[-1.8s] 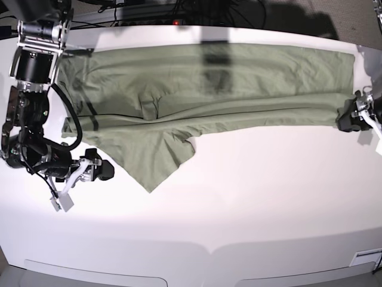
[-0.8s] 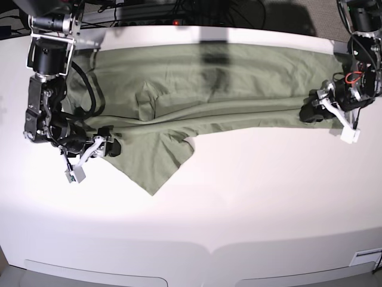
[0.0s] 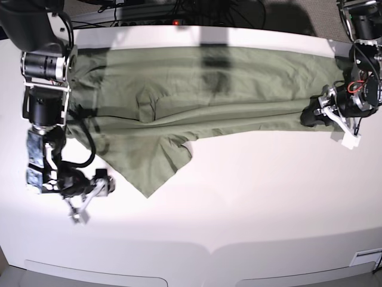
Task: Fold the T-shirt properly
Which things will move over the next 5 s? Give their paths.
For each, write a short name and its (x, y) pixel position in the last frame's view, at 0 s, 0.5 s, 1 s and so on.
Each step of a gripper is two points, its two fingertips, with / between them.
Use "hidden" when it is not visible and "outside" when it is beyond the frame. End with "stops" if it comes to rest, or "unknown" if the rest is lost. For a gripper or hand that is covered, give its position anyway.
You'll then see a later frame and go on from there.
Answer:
olive green T-shirt: (194, 102) (194, 102) (194, 102) (194, 102) (199, 96) (205, 90) (206, 88) (206, 88) (204, 86) stops
robot's left gripper: (308, 113)/(301, 114) (307, 112)/(300, 113) (307, 112)/(300, 113) (307, 112)/(300, 113) (308, 111)/(301, 113) (318, 121)/(310, 122) (319, 126)/(311, 127) stops
robot's right gripper: (120, 187)/(103, 192) (135, 169)/(121, 176) (135, 171)/(134, 172) (135, 184)/(135, 185) (125, 155)/(125, 156) (94, 95)/(94, 96) (87, 90)/(86, 90) (90, 63)/(90, 64) (89, 80)/(89, 81) (99, 102)/(99, 102) (94, 98)/(85, 112)

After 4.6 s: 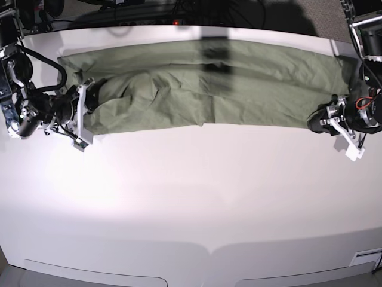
olive green T-shirt: (203, 85) (203, 85) (203, 85) (203, 86) (202, 88) (209, 118) (204, 130) stops
robot's left gripper: (319, 125)/(311, 126) (319, 125)/(312, 126) (321, 125)/(313, 126) (324, 127)/(316, 126) (311, 97)/(302, 96) (320, 115)/(310, 114) (323, 142)/(312, 141) (311, 147)/(301, 143) (330, 144)/(319, 139) (324, 142)/(322, 141) (319, 138)/(319, 137)
robot's right gripper: (98, 106)/(97, 107) (88, 101)/(78, 115) (98, 131)/(86, 144) (135, 103)/(125, 116) (130, 95)/(118, 106) (140, 128)/(127, 134) (128, 136)/(114, 141) stops

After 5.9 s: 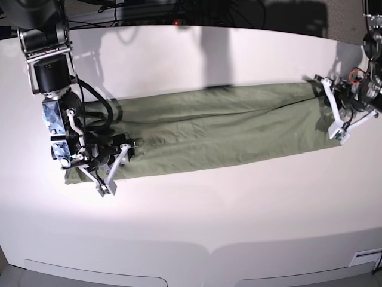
olive green T-shirt: (204, 129) (203, 129) (201, 128) (197, 127) (193, 127) (191, 135) (191, 141) (193, 141) stops
robot's left gripper: (328, 100)/(327, 99) (328, 96)/(322, 93) (329, 118)/(312, 110) (310, 116)/(292, 109) (299, 103)/(282, 97) (299, 126)/(283, 123) (301, 130)/(285, 127) (314, 166)/(290, 159) (337, 174)/(313, 165) (353, 178)/(330, 169) (341, 161)/(323, 157)
robot's right gripper: (127, 136)/(114, 141) (127, 136)/(114, 141) (127, 138)/(114, 143) (111, 164)/(96, 168) (114, 148)/(101, 153) (120, 148)/(106, 150) (122, 163)/(109, 166) (122, 167)/(109, 169) (122, 163)/(109, 166) (130, 170)/(118, 173) (118, 159)/(104, 167)

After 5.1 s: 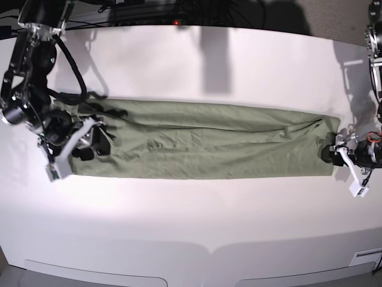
olive green T-shirt: (194, 141) (194, 141) (194, 141) (194, 141) (193, 141) (188, 143) (166, 142) (154, 142) stops
robot's left gripper: (342, 159)/(325, 155) (353, 145)/(338, 147) (337, 142)/(323, 144) (315, 135)/(302, 137) (312, 137)/(310, 137) (300, 160)/(299, 160) (229, 162)/(228, 162) (210, 168)/(204, 171) (161, 156)/(156, 159) (185, 190)/(170, 186) (194, 254)/(177, 247)
robot's right gripper: (107, 154)/(93, 161) (65, 144)/(49, 150) (60, 150)/(44, 157) (70, 145)/(54, 152) (70, 145)/(54, 152) (70, 145)/(54, 151) (70, 145)/(54, 151) (70, 145)/(54, 151) (70, 146)/(54, 153) (63, 156)/(47, 162) (46, 154)/(33, 154)

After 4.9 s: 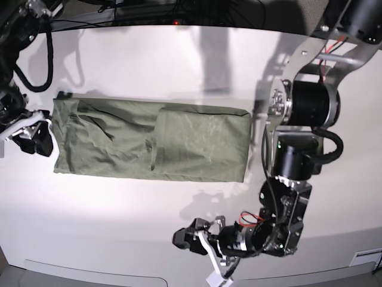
olive green T-shirt: (152, 141) (152, 141) (152, 141) (152, 141) (153, 141) (156, 143) (181, 151) (201, 152) (201, 151) (205, 150) (208, 149)
robot's left gripper: (194, 245)/(176, 238) (201, 257)/(184, 249) (201, 252)/(183, 244) (203, 242)/(186, 233) (231, 184)/(217, 174) (237, 157)/(223, 147) (238, 158)/(224, 148) (238, 158)/(224, 148) (248, 180)/(233, 171) (268, 211)/(251, 202) (306, 222)/(289, 221)
robot's right gripper: (47, 157)/(33, 157) (46, 157)/(34, 156) (54, 145)/(38, 142) (70, 148)/(53, 142) (85, 145)/(73, 138) (85, 154)/(84, 154) (143, 193)/(142, 193) (215, 185)/(214, 185) (211, 181)/(209, 181) (241, 179)/(234, 180) (253, 190)/(245, 191)

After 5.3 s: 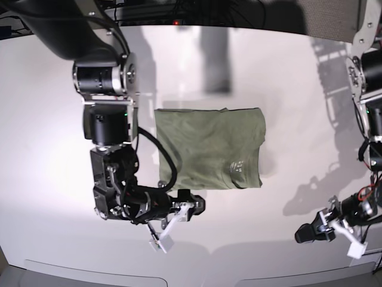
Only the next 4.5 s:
olive green T-shirt: (210, 148) (210, 148) (211, 147) (212, 145) (217, 139) (222, 126) (225, 116) (226, 112) stops
robot's left gripper: (310, 231)/(300, 235) (268, 182)/(267, 181) (218, 123)/(218, 123) (231, 123)/(231, 123) (245, 126)/(245, 126) (254, 134)/(253, 134) (254, 137)/(254, 137) (255, 139)/(255, 139) (257, 156)/(256, 156) (294, 166)/(293, 166)
robot's right gripper: (212, 213)/(202, 215) (204, 199)/(193, 202) (201, 197)/(191, 199) (201, 174)/(191, 176) (186, 149)/(178, 151) (193, 99)/(185, 105) (203, 71)/(196, 78) (204, 72)/(197, 80) (201, 107)/(192, 117) (148, 151)/(138, 158)

